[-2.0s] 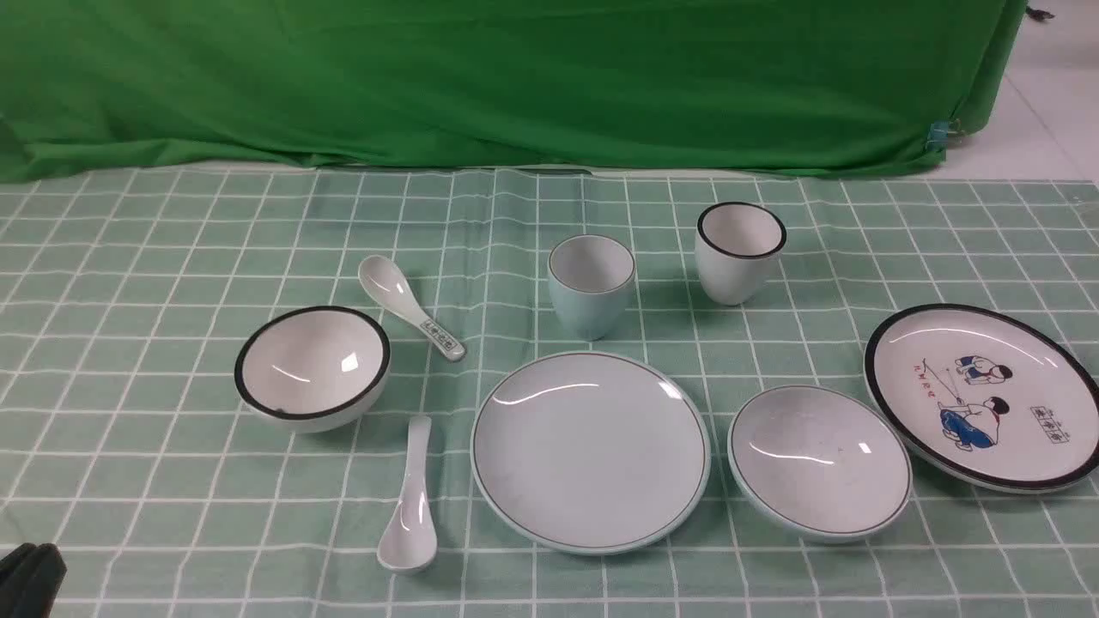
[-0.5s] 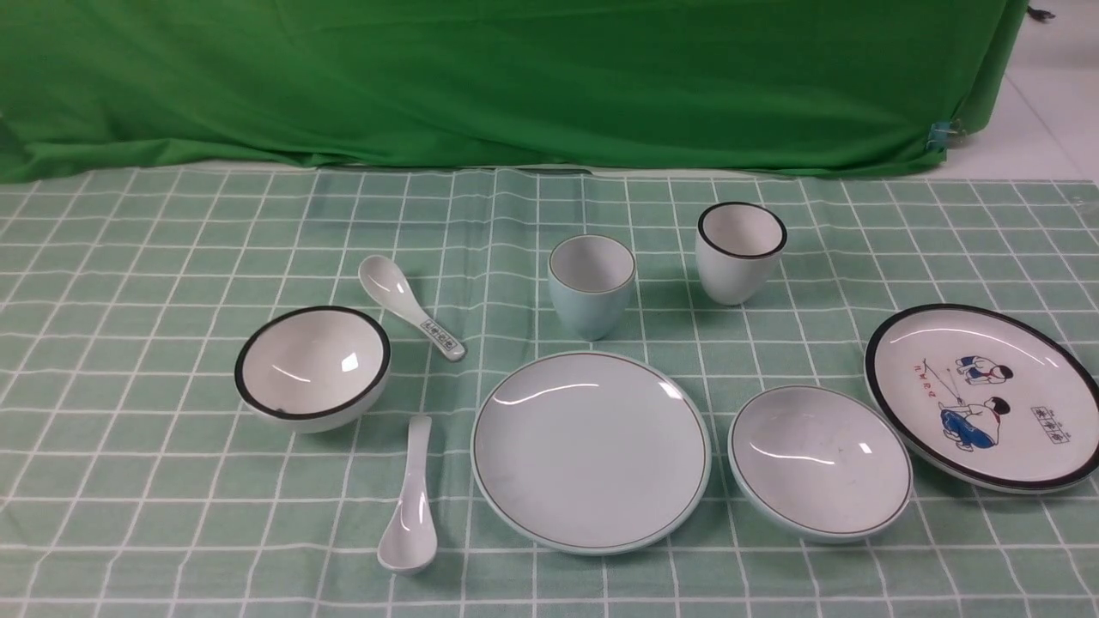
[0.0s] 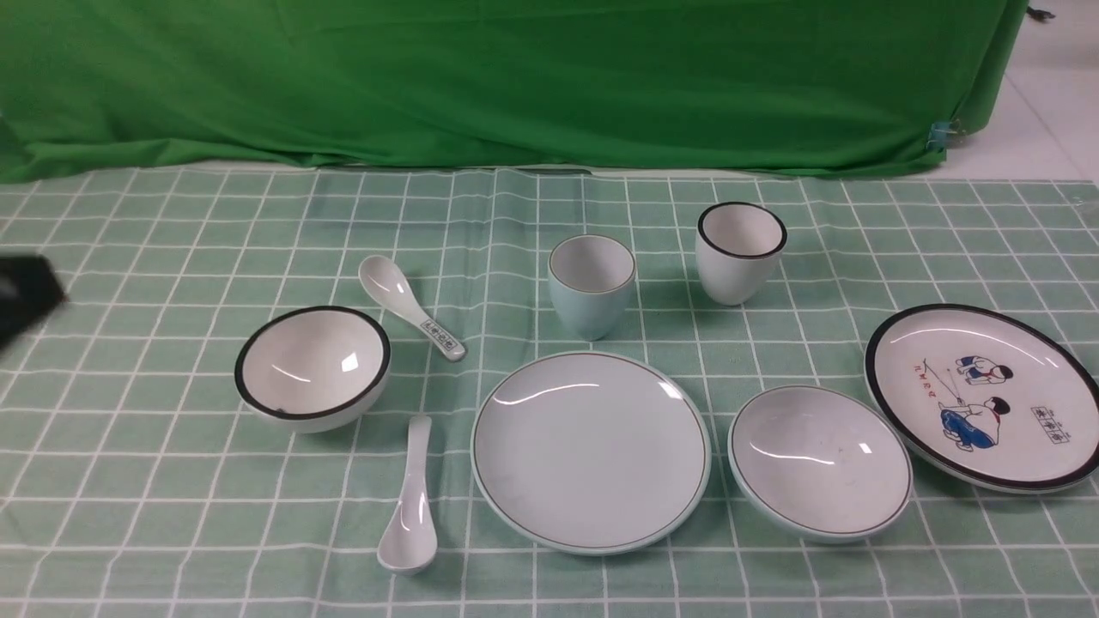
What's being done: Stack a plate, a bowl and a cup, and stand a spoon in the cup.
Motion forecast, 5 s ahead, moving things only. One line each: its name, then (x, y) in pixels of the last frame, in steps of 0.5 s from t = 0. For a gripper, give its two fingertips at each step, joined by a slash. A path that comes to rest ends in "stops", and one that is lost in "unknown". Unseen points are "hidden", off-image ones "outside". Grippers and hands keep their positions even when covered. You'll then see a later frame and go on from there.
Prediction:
pale blue bowl: (821, 463) (821, 463) (821, 463) (817, 463) (774, 451) (642, 397) (575, 433) (582, 439) stops
pale blue cup: (591, 287) (591, 287) (591, 287) (591, 287) (591, 287) (591, 287) (591, 287) (591, 287) (591, 287) (590, 331) (588, 387)
robot's left gripper: (98, 329)/(101, 328) (235, 434)/(235, 434) (283, 480)/(283, 480) (313, 509)/(313, 509) (313, 509)/(313, 509) (326, 467)/(326, 467) (324, 476)/(324, 476) (315, 501)/(316, 501) stops
robot's right gripper: outside outside (998, 465)/(1033, 467) (853, 486)/(920, 489) (873, 456)/(882, 456) (711, 387)/(720, 386) (635, 419)/(657, 416) (617, 203)/(673, 203) (609, 269)/(657, 267) (642, 226)/(650, 225) (640, 344)/(649, 340)

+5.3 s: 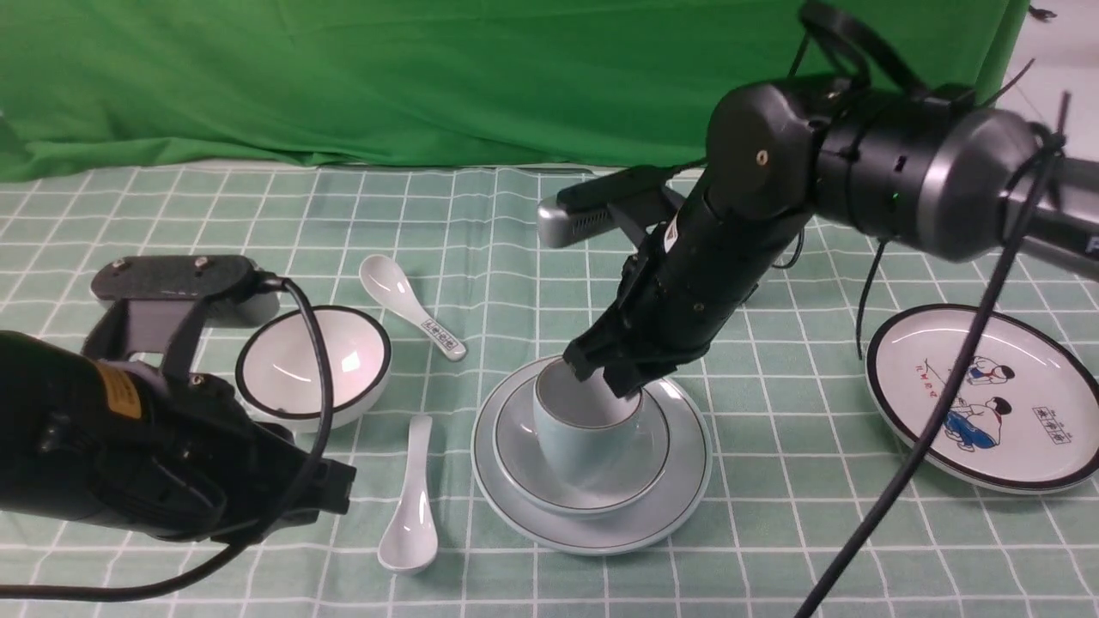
plain white spoon: (410, 503) (410, 503) (410, 503) (410, 503) (435, 474) (496, 401) (557, 329) (595, 307) (596, 356) (589, 371) (589, 371)
robot's left gripper: (307, 499)/(308, 499) (307, 500)/(308, 500) (383, 429)/(385, 429) (390, 437)/(432, 437) (405, 456)/(435, 455) (448, 292)/(465, 292) (563, 183)/(580, 187) (617, 237)/(633, 243) (612, 290)/(631, 297) (547, 262)/(589, 277) (389, 323)/(389, 323)
robot's right gripper: (615, 380)/(623, 376) (597, 383)/(635, 365) (904, 144)/(909, 142) outside outside outside outside outside outside outside outside

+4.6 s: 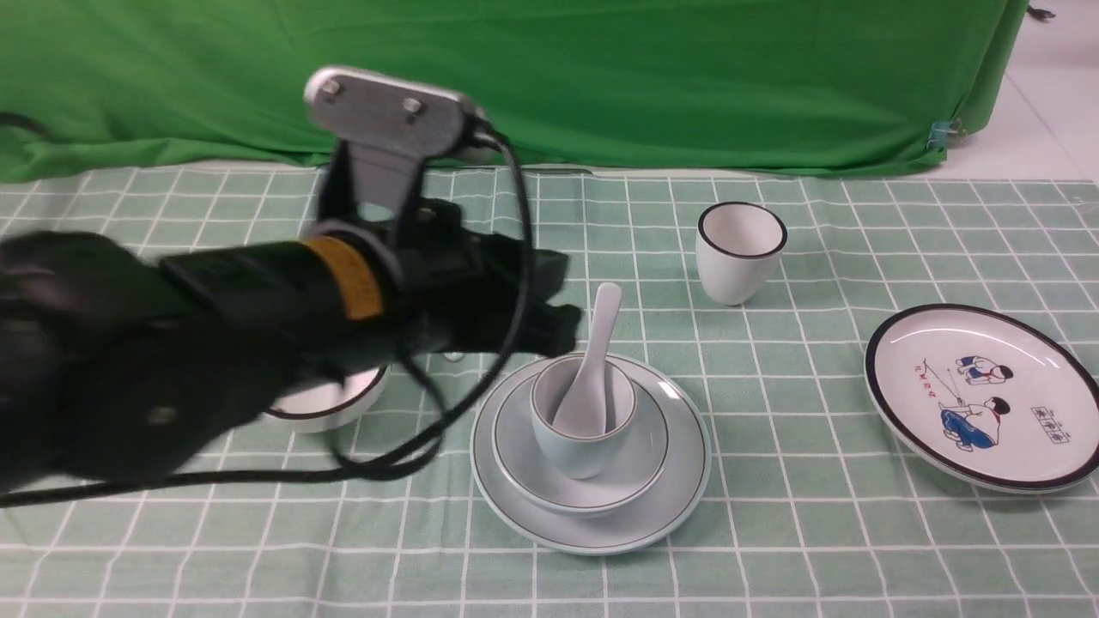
robot's left gripper: (527, 262)/(557, 272) (355, 362)/(355, 362) (288, 390)/(290, 390) (280, 386)/(282, 387) outside/(0, 479) (22, 559)/(24, 559) (18, 563)/(20, 563) (33, 565)/(36, 565) stops

